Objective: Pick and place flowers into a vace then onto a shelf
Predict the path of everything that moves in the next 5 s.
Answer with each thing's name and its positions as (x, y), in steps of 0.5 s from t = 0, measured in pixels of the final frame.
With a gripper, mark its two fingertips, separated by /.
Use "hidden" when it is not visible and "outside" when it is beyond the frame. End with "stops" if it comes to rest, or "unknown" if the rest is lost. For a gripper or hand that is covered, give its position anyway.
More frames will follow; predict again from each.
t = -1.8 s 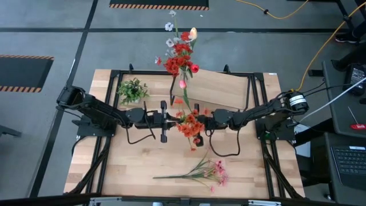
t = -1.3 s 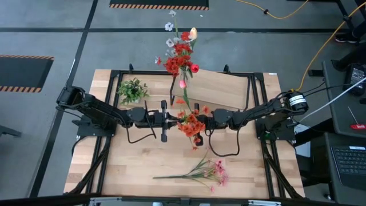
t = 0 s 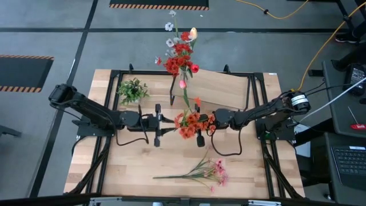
orange flower bunch: (193, 122) (198, 121) (202, 118) (205, 113) (203, 112) (200, 114) (198, 115) (200, 116) (202, 117) (206, 117) (207, 116)
robot's left gripper: (178, 123)/(178, 127) (169, 127)/(168, 128) (168, 129)/(168, 129) stops
robot's right gripper: (180, 126)/(180, 126) (188, 122)/(188, 121) (195, 118)/(195, 117) (198, 113)/(198, 112) (197, 115)/(197, 115) (195, 117)/(195, 117) (194, 119)/(195, 118) (195, 122)/(195, 119) (198, 122)/(198, 120) (208, 122)/(209, 120) (214, 127)/(214, 124)

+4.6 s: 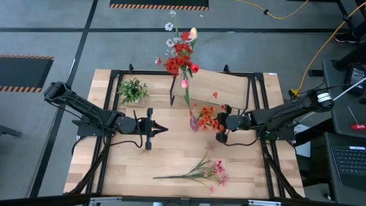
orange flower bunch: (206, 117) (208, 116) (209, 114) (211, 112) stops
pink flower bunch: (200, 172) (200, 172) (200, 172) (200, 172) (200, 172) (200, 172) (200, 172) (200, 172) (198, 169) (190, 168) (183, 155)
robot's left gripper: (168, 129)/(168, 130) (167, 133)/(167, 133) (170, 148)/(170, 148) (169, 163)/(169, 163) (175, 174)/(175, 174) (175, 175)/(174, 178) (175, 172)/(174, 179) (173, 174)/(173, 180) (171, 175)/(171, 175) (160, 170)/(160, 170) (157, 168)/(157, 168)
robot's right gripper: (210, 123)/(211, 121) (214, 129)/(214, 126) (215, 139)/(215, 138) (211, 143)/(211, 143) stops

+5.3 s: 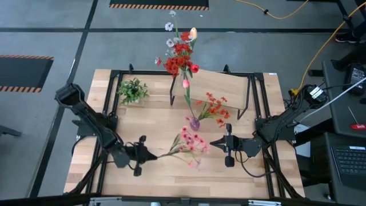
orange flower bunch: (212, 110) (212, 110) (212, 110) (212, 110) (212, 110) (212, 110) (212, 110) (211, 110) (210, 108) (206, 104) (205, 102)
pink flower bunch: (182, 146) (175, 132) (177, 121) (187, 112) (192, 106) (200, 106) (202, 105) (203, 105) (206, 107) (209, 110) (210, 114)
pink tulip: (188, 98) (188, 98) (188, 98) (188, 98) (188, 98) (188, 98) (188, 99) (188, 99) (188, 100) (185, 102) (182, 103)
robot's left gripper: (157, 159)/(157, 159) (166, 146)/(166, 146) (181, 138)/(181, 138) (188, 126)/(188, 126) (190, 119)/(190, 119) (198, 118)/(198, 118) (199, 118)/(199, 118) (196, 119)/(197, 119) (197, 121)/(197, 121) stops

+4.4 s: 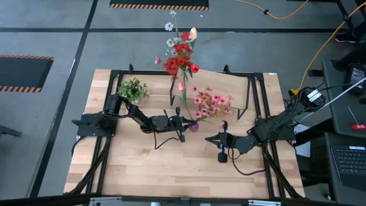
orange flower bunch: (206, 105) (205, 103) (203, 101) (199, 100) (198, 99) (198, 99) (197, 98) (195, 96) (193, 96) (190, 96) (186, 94)
pink flower bunch: (209, 109) (210, 113) (211, 115) (214, 114) (215, 113) (215, 112) (215, 109) (213, 106) (211, 104) (209, 102) (208, 101)
pink tulip: (185, 101) (182, 103) (180, 103) (179, 103) (179, 103) (180, 103) (179, 102) (178, 102) (176, 102) stops
robot's left gripper: (196, 122)/(196, 123) (196, 122)/(196, 124) (195, 119)/(196, 123) (194, 118)/(195, 123) (198, 120)/(199, 125) (200, 116)/(202, 121) (201, 116)/(202, 118) (199, 115)/(199, 116) (198, 115)/(198, 115) stops

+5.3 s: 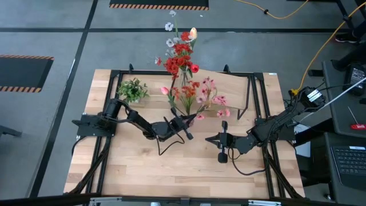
pink flower bunch: (208, 101) (208, 102) (209, 104) (210, 107) stops
robot's left gripper: (196, 114)/(196, 115) (196, 113)/(196, 114) (196, 115)/(196, 115) (192, 115)/(195, 119) (191, 122)/(195, 128) (182, 134)/(184, 139) (170, 143)/(170, 143) (159, 139)/(159, 139) (161, 132)/(161, 132) stops
robot's right gripper: (206, 140)/(206, 140) (206, 140)/(206, 140) (206, 140)/(206, 140) (206, 140)/(206, 140) (206, 140)/(206, 140) (206, 141)/(206, 141) (206, 148)/(206, 148) (200, 142)/(200, 142) (195, 137)/(198, 130) (193, 130)/(198, 120) (189, 128)/(194, 119)

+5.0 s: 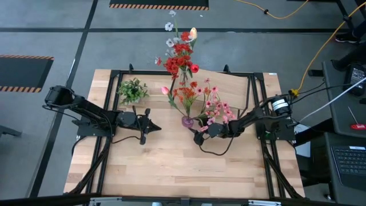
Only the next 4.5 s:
orange flower bunch: (186, 98) (183, 98) (180, 99) (178, 100) (181, 102) (187, 105) (192, 107) (200, 98) (210, 86) (218, 77)
pink flower bunch: (211, 109) (207, 109) (206, 108) (205, 107) (213, 109) (223, 112) (234, 115) (242, 107) (249, 96) (256, 87)
pink tulip: (174, 102) (171, 103) (169, 105) (168, 106) (173, 110) (179, 115) (186, 119) (195, 109) (204, 95) (212, 84)
purple vase: (188, 122) (186, 122) (186, 123) (185, 124) (191, 126) (198, 129) (205, 131) (213, 122) (222, 110) (229, 100)
robot's right gripper: (189, 128)/(194, 119) (183, 126)/(187, 116) (184, 124)/(187, 118) (183, 126)/(185, 120) (188, 132)/(190, 125) (196, 140)/(197, 133) (203, 137)/(205, 130) (215, 125)/(217, 117) (224, 114)/(226, 107) (227, 104)/(230, 97)

